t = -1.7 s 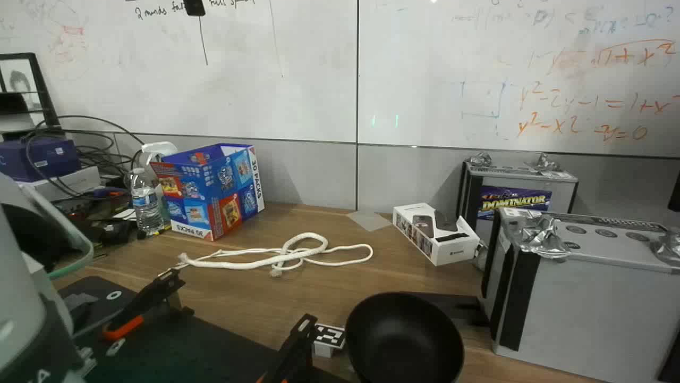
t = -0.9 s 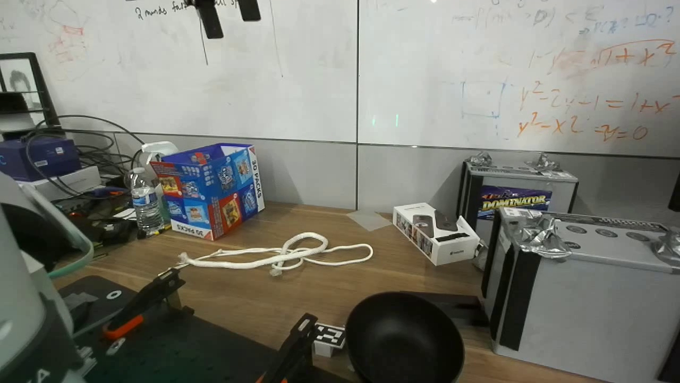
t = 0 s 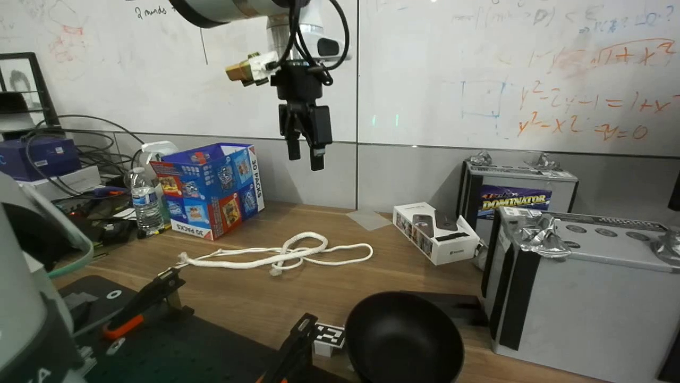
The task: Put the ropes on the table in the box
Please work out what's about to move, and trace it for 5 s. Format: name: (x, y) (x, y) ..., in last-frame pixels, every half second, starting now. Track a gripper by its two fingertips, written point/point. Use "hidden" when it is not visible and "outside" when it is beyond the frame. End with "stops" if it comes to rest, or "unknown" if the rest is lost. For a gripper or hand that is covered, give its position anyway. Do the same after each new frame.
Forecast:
gripper: (318, 169)/(296, 161) (310, 195)/(299, 182) (295, 220)/(292, 205) (284, 242)/(286, 226) (283, 253)/(287, 236) (285, 257)/(292, 239) (286, 261)/(295, 243) (286, 265)/(295, 247) (285, 266)/(294, 249) (291, 259)/(295, 252) (294, 252)/(294, 250)

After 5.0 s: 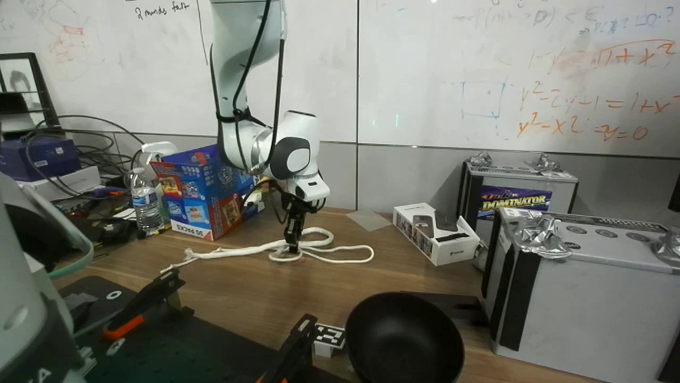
thick white rope: (273, 245) (263, 213) (249, 162) (234, 111) (206, 82) (203, 85) (209, 94) (218, 106) (220, 138) hidden hidden
thin white rope: (287, 254) (279, 230) (277, 234) stops
gripper: (294, 252)/(294, 250) (288, 211)/(289, 209) (272, 141)/(271, 139) (240, 74)/(239, 72) (206, 46)/(204, 45) (191, 45)/(189, 43) (209, 62)/(207, 61) (216, 72)/(214, 71) (215, 77)/(211, 76) (222, 81)/(204, 76) (245, 82)/(227, 78)

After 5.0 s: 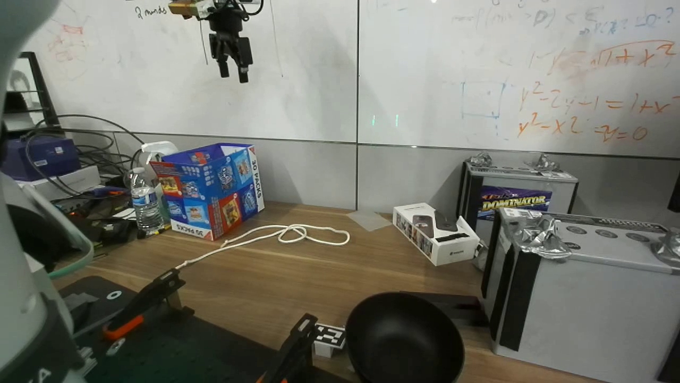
gripper: (245, 82)/(227, 78) (268, 114)/(259, 110) (283, 172)/(279, 163) (287, 203)/(284, 191) (284, 218)/(282, 204) (285, 234)/(283, 220) (290, 238)/(287, 224) (293, 237)/(290, 225) (296, 238)/(293, 226) (297, 238)/(294, 225) (298, 233)/(296, 226)

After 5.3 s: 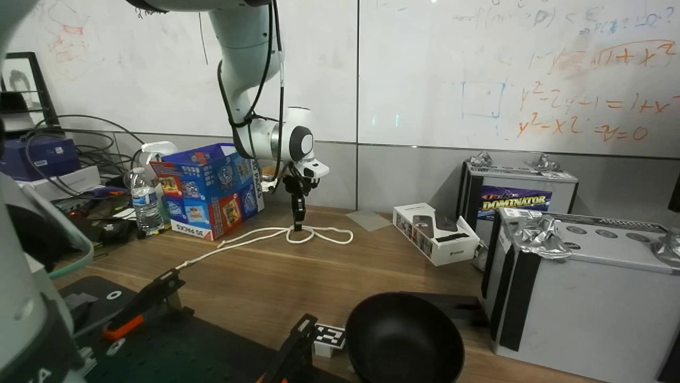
thin white rope: (279, 239) (258, 238) (256, 207) (258, 169) (260, 131) (239, 117) (213, 107) (193, 99) hidden hidden hidden
gripper: (298, 231)/(298, 229) (276, 228)/(276, 227) (265, 209)/(265, 207) (271, 161)/(270, 160) (254, 93)/(253, 92) (217, 32)/(215, 31) (192, 33)/(190, 32) (182, 59)/(180, 58) (182, 82)/(180, 81) (197, 99)/(187, 93) (228, 109)/(200, 102)

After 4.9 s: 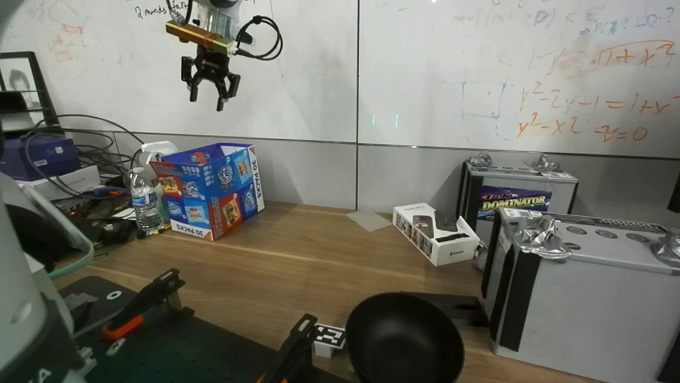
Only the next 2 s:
gripper: (219, 111)/(195, 102) (243, 82)/(208, 82) (229, 30)/(191, 40) (221, 2)/(177, 18) (251, 20)/(199, 31)

